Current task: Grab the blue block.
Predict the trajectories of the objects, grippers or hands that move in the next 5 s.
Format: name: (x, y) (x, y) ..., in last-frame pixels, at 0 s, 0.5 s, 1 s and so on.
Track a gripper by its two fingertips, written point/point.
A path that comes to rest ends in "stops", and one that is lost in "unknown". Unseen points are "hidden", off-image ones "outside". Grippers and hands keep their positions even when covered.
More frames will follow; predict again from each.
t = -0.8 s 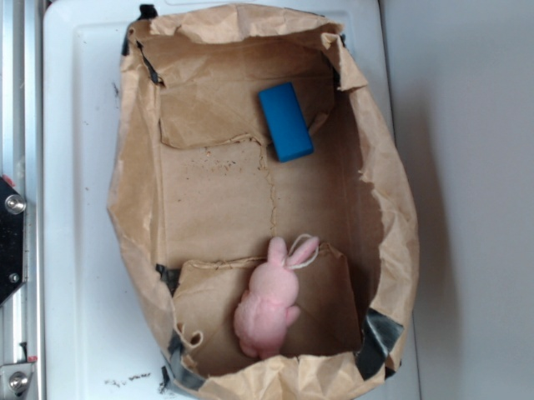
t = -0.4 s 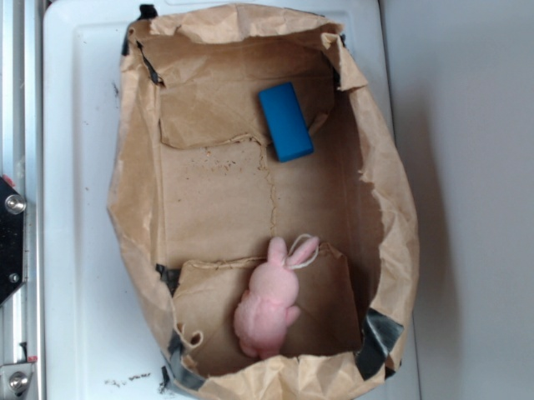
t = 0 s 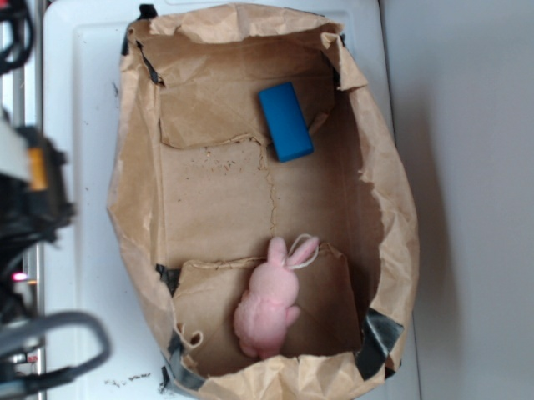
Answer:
robot's right gripper: (44, 141)/(61, 269) (185, 107)/(230, 204) (219, 96)/(281, 171) (237, 80)/(273, 163) (254, 77)/(267, 167) (254, 78)/(267, 167) (302, 57)/(274, 135) (302, 82)/(256, 153) (320, 75)/(261, 134) (326, 78)/(264, 129) (343, 80)/(280, 128)

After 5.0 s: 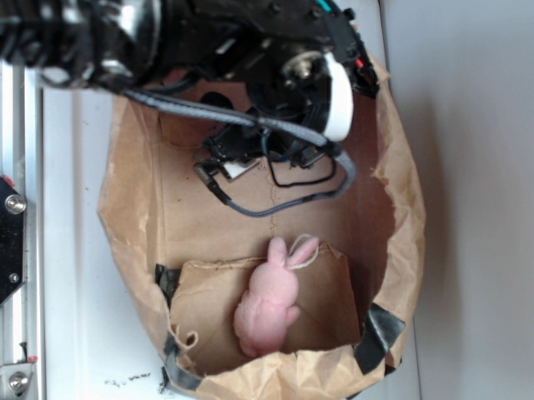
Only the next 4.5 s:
blue block: (285, 122) (285, 122) (285, 122) (285, 122) (284, 123) (282, 124) (272, 121) (255, 115) (257, 121) (259, 133)
robot's right gripper: (343, 80)/(280, 128) (351, 73)/(289, 119) (349, 71)/(285, 111) (341, 78)/(278, 111) (343, 87)/(282, 117) (335, 90)/(288, 116) (321, 104)/(276, 132) (302, 75)/(259, 122) (300, 80)/(276, 146) (297, 93)/(292, 168)

